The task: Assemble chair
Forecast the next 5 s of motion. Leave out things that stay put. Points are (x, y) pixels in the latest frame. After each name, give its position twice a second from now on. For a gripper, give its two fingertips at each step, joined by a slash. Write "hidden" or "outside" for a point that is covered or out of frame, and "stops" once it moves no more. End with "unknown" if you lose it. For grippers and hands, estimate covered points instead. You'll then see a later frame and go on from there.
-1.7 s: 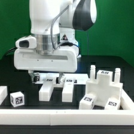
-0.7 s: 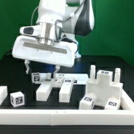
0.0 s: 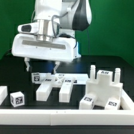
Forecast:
white chair back: (57, 84) (57, 84) (57, 84) (57, 84) (57, 84) (57, 84) (57, 84) (58, 79) (61, 68) (62, 57) (61, 48)
gripper: (31, 72)/(50, 74) (35, 76)/(54, 77) (41, 77)/(60, 77) (36, 80)/(55, 80) (35, 83)/(54, 83) (36, 83)/(55, 84) (41, 84)/(50, 84) (41, 83)/(50, 83) (45, 68)/(53, 68) (43, 60)/(52, 59) (47, 58)/(55, 57)

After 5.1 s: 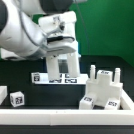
white chair back: (61, 46) (58, 49) (57, 52) (58, 54) (56, 59) stops
gripper: (44, 55)/(52, 55) (42, 58)/(50, 57) (40, 60)/(48, 61) (41, 63)/(49, 63) (42, 66)/(49, 68) (41, 68)/(48, 69) (37, 68)/(52, 70) (34, 65)/(53, 63) (36, 58)/(56, 55) (39, 42)/(62, 37) (43, 36)/(66, 29)

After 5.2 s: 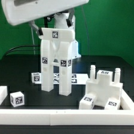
white chair back: (56, 60) (56, 60) (56, 60) (56, 60) (56, 60) (56, 60) (56, 60) (59, 61) (61, 59) (55, 56) (45, 53)
gripper: (44, 33)/(68, 26) (46, 31)/(68, 23) (51, 31)/(70, 23) (51, 33)/(69, 27) (54, 28)/(70, 25) (54, 40)/(69, 35) (59, 39)/(64, 37) (55, 38)/(59, 37) (52, 37)/(55, 36) (43, 35)/(45, 35) (32, 31)/(32, 32)

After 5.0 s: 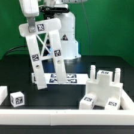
white chair back: (45, 53) (42, 55) (44, 59) (46, 62) (46, 64) (55, 66) (58, 67) stops
gripper: (32, 31)/(32, 32) (28, 32)/(27, 32) (29, 34)/(28, 35) (33, 35)/(32, 36) (32, 40)/(31, 40) (35, 40)/(34, 41) (38, 39)/(34, 43) (30, 28)/(35, 31) (27, 31)/(45, 30) (28, 43)/(55, 40) (32, 47)/(58, 43)

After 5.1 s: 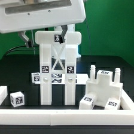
white chair back: (58, 67) (58, 67) (58, 67) (58, 67) (58, 67) (58, 67) (58, 67) (50, 64) (49, 72) (48, 87) (49, 93)
gripper: (33, 46)/(59, 43) (37, 50)/(62, 45) (30, 61)/(55, 58) (29, 69)/(54, 68) (32, 76)/(55, 76) (36, 83)/(58, 83) (42, 83)/(51, 83) (35, 81)/(45, 80) (31, 84)/(41, 83) (28, 96)/(38, 96) (30, 101)/(40, 101)

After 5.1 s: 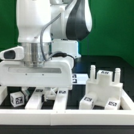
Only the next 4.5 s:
white chair back: (50, 94) (50, 94) (50, 93) (50, 93) (54, 74) (60, 57) (71, 57) (94, 56) (104, 57) (106, 60)
white cube nut with tags: (17, 99) (14, 99) stops
gripper: (31, 101)/(41, 101) (26, 100)/(48, 100) (27, 101)/(49, 101) (33, 101)/(43, 101) (32, 76)/(42, 76) (41, 63)/(51, 63) (66, 57)/(75, 58) (78, 58)/(87, 59) (86, 60)/(96, 60) (89, 62)/(99, 63)

